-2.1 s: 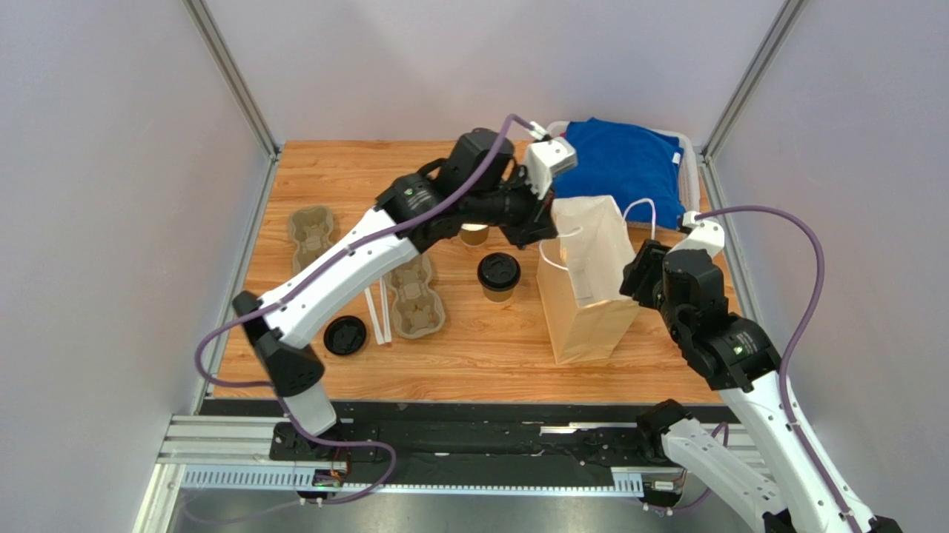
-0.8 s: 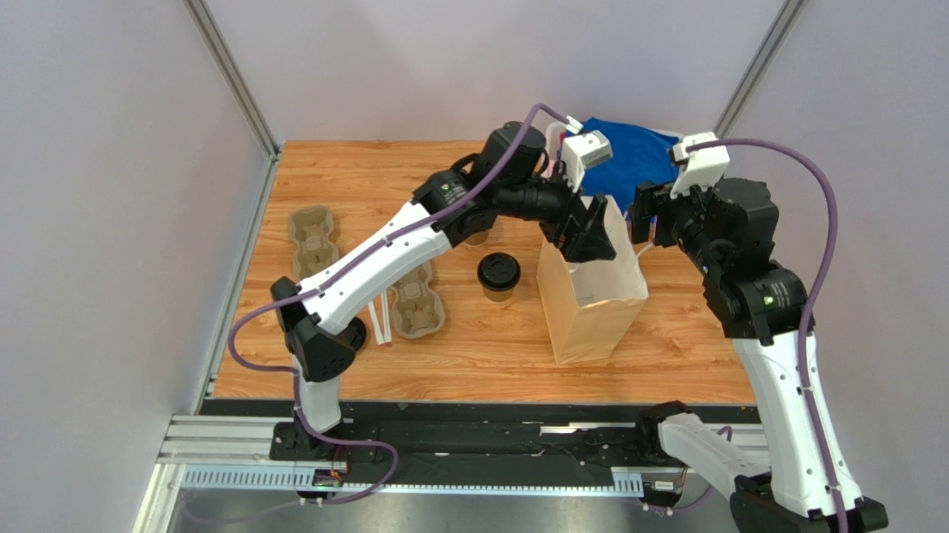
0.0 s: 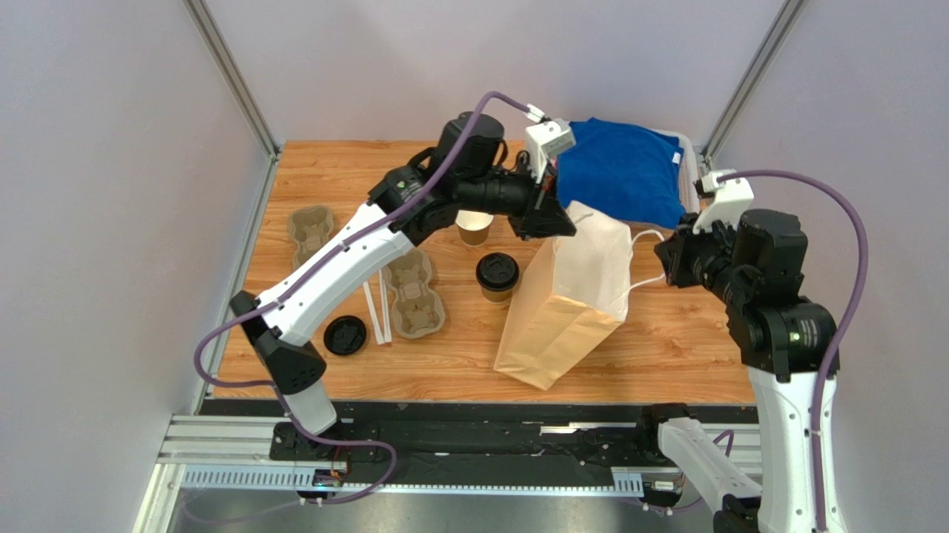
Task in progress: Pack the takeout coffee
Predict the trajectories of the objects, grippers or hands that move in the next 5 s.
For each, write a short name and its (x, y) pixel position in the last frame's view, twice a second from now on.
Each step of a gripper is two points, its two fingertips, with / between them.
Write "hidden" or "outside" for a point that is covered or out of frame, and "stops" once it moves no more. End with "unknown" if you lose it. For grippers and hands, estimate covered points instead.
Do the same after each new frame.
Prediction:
brown paper bag with handles: (566, 296) (561, 328) (560, 329) (560, 329) (560, 329) (553, 329) stops
robot's left gripper: (577, 231)/(577, 231) (544, 270)/(544, 270) (534, 292)/(534, 292) (530, 302)/(530, 302) (525, 305)/(525, 305) (490, 277)/(495, 283) (499, 201)/(515, 244) (569, 252)/(569, 276) (560, 257)/(559, 283) (556, 258)/(550, 289) (572, 271)/(566, 294)
robot's right gripper: (659, 247)/(659, 247) (644, 315)/(670, 311) (621, 242)/(657, 222) (582, 245)/(598, 224) (579, 265)/(582, 259) (600, 279)/(600, 279) stops

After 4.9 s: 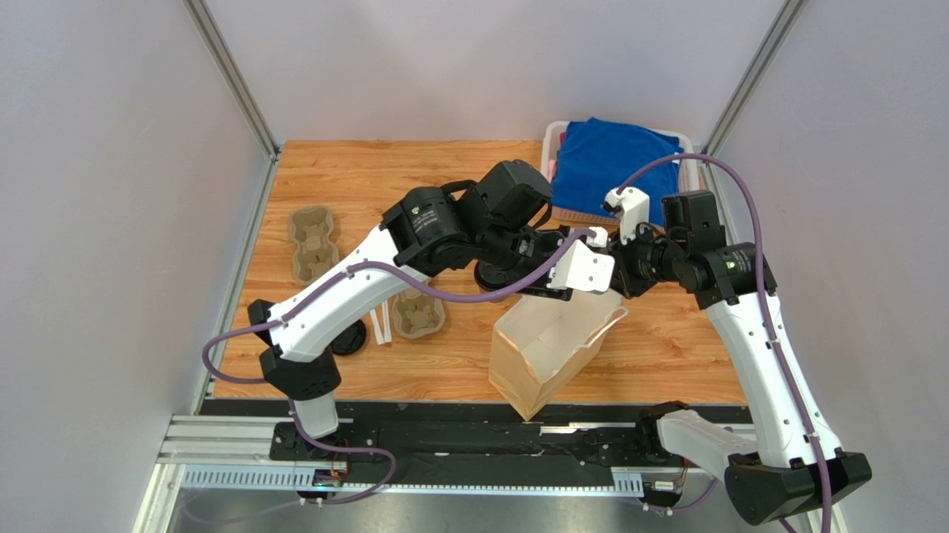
brown paper bag with handles: (553, 332) (553, 332) (551, 330) (552, 329) (556, 332) (553, 332) (553, 332) (553, 332) (554, 331) (559, 323) (563, 313)
robot's left gripper: (570, 270)/(564, 294) (563, 279)/(563, 279) (519, 241)/(519, 241) (529, 282)/(529, 282) (530, 291)/(532, 292) (507, 242)/(520, 261) (438, 183)/(462, 207) (373, 205)/(401, 223) (375, 231)/(396, 253) (384, 230)/(395, 249) (391, 240)/(398, 255)
robot's right gripper: (600, 281)/(600, 281) (600, 281)/(600, 281) (600, 280)/(600, 280) (599, 279)/(599, 279) (596, 283)/(600, 280) (586, 284)/(619, 259) (591, 281)/(627, 255) (592, 294)/(624, 270) (597, 277)/(614, 265) (606, 265)/(606, 265) (603, 257)/(603, 257)

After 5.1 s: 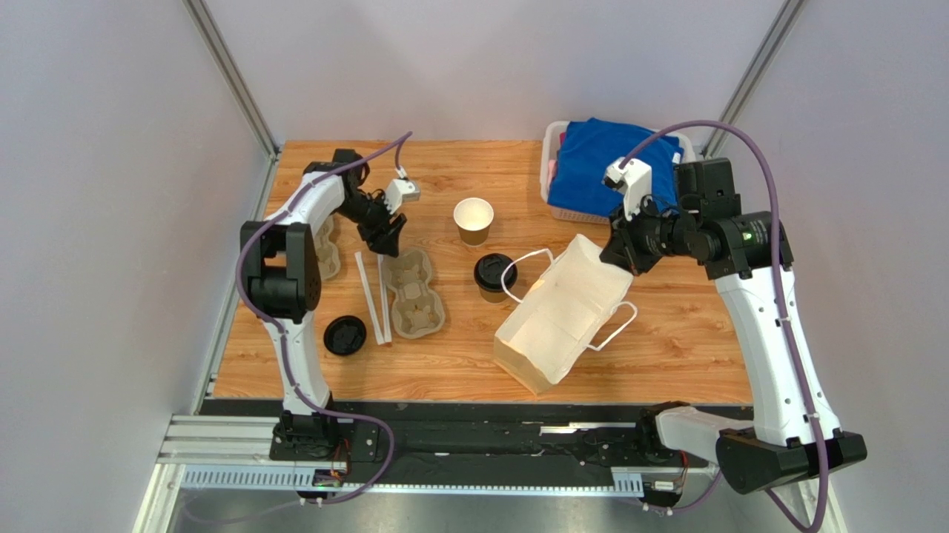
brown paper bag with handles: (564, 312) (571, 308) (575, 315) (572, 317) (563, 318) (556, 318) (551, 317) (546, 317) (540, 321) (531, 326) (534, 329)
pulp cup carrier: (412, 293) (413, 293) (424, 291) (418, 272) (462, 234) (522, 246) (543, 284) (547, 300) (543, 314) (533, 323) (529, 333)
robot's left gripper: (392, 242)/(399, 255) (399, 251)/(402, 257) (401, 261)/(401, 261) (388, 230)/(388, 230) (366, 94)/(366, 94) (472, 206)/(472, 206) (531, 263)/(531, 263) (545, 279)/(545, 279) (549, 295)/(549, 295) (546, 296)/(546, 296) (539, 310)/(539, 310)
robot's right gripper: (603, 257)/(603, 257) (607, 250)/(607, 250) (600, 255)/(600, 255) (599, 257)/(599, 257) (595, 266)/(595, 266) (591, 263)/(591, 263) (588, 263)/(588, 263) (584, 263)/(584, 263) (577, 267)/(577, 267) (572, 270)/(572, 270) (570, 271)/(570, 271)

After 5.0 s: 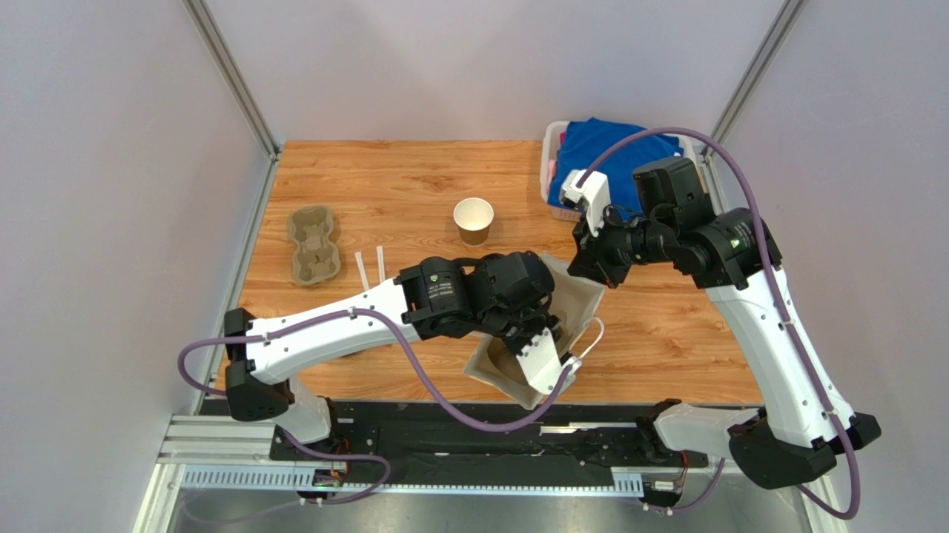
brown paper bag with handles: (534, 329) (528, 329) (526, 329) (535, 330) (558, 356) (564, 336) (576, 328) stops
pulp cup carrier: (529, 333) (526, 338) (528, 338) (536, 331) (549, 346) (561, 340) (575, 334) stops
robot's left gripper: (539, 310)/(539, 310) (536, 312)/(536, 312) (546, 291)/(533, 308) (544, 277)/(524, 310) (481, 238)/(480, 285) (464, 210)/(483, 241) (485, 239)/(512, 258) (484, 248)/(512, 267) (481, 257)/(508, 276) stops
robot's right gripper: (570, 271)/(570, 271) (569, 272)/(569, 272) (570, 276)/(570, 276) (577, 278)/(577, 278) (593, 299)/(593, 299) (604, 277)/(604, 277) (629, 276)/(629, 276) stops

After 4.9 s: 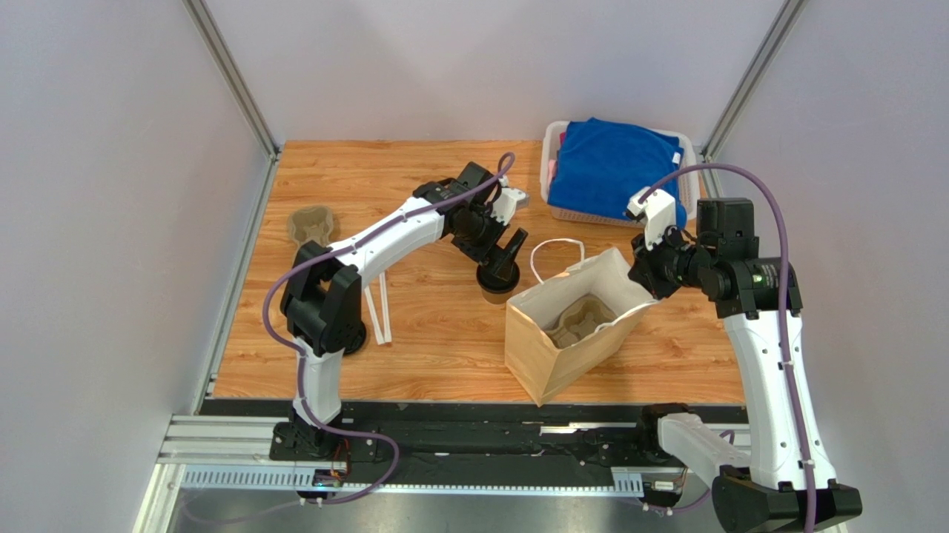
coffee cup with black lid: (498, 277) (498, 277) (498, 277) (498, 278) (497, 279) (496, 280) (494, 280) (492, 281) (489, 279) (474, 263) (484, 224)
robot's left gripper: (483, 258)/(510, 278) (486, 259)/(513, 278) (485, 259)/(512, 278) (484, 260)/(511, 280) (486, 261)/(513, 281) (488, 262)/(514, 282) (484, 264)/(509, 283) (482, 267)/(507, 287) (481, 269)/(504, 288) (464, 253)/(487, 274) (456, 211)/(476, 241)

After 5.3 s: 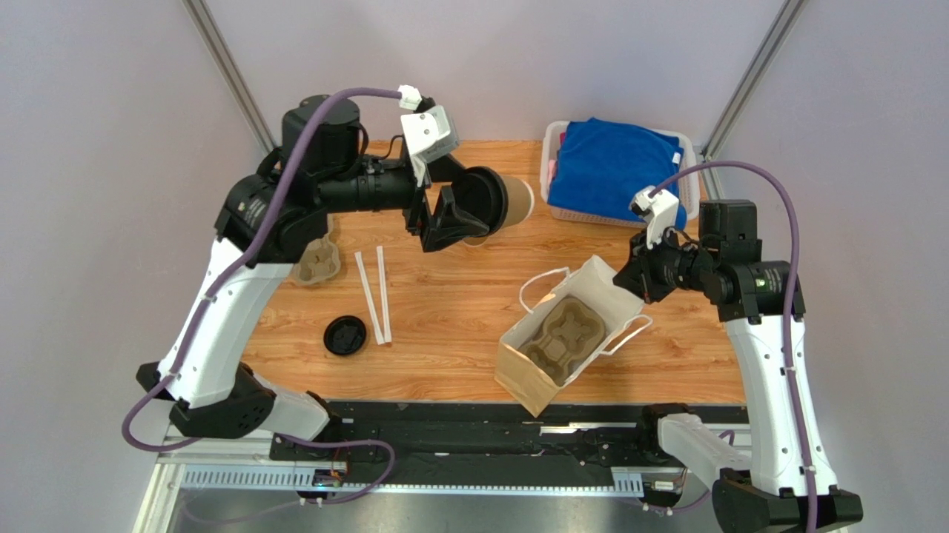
brown paper bag with handles: (565, 335) (562, 338) (558, 339) (541, 348) (544, 340) (538, 333) (535, 331) (525, 310) (513, 324) (512, 318) (514, 328)
pulp cup carrier: (560, 339) (559, 342) (555, 346) (540, 346) (545, 343) (538, 334) (535, 332) (530, 315) (517, 314) (511, 309) (517, 316)
coffee cup with black lid: (492, 201) (567, 308) (546, 325) (527, 331) (511, 329) (508, 329) (505, 328) (494, 320) (486, 316) stops
robot's left gripper: (474, 179)/(489, 227) (565, 274)/(559, 328) (555, 294)/(549, 342) (540, 302)/(536, 346) (517, 297)/(513, 341) (518, 301)/(513, 345) (514, 301)/(510, 345) (497, 298)/(496, 341) (484, 306)/(486, 349) (484, 295)/(487, 338) (496, 294)/(495, 338)
robot's right gripper: (615, 280)/(615, 280) (609, 278)/(609, 278) (601, 279)/(601, 279) (600, 295)/(600, 295) (591, 344)/(607, 333) (581, 278)/(605, 257) (555, 279)/(560, 270) (555, 264)/(555, 264) (548, 290)/(548, 290) stops

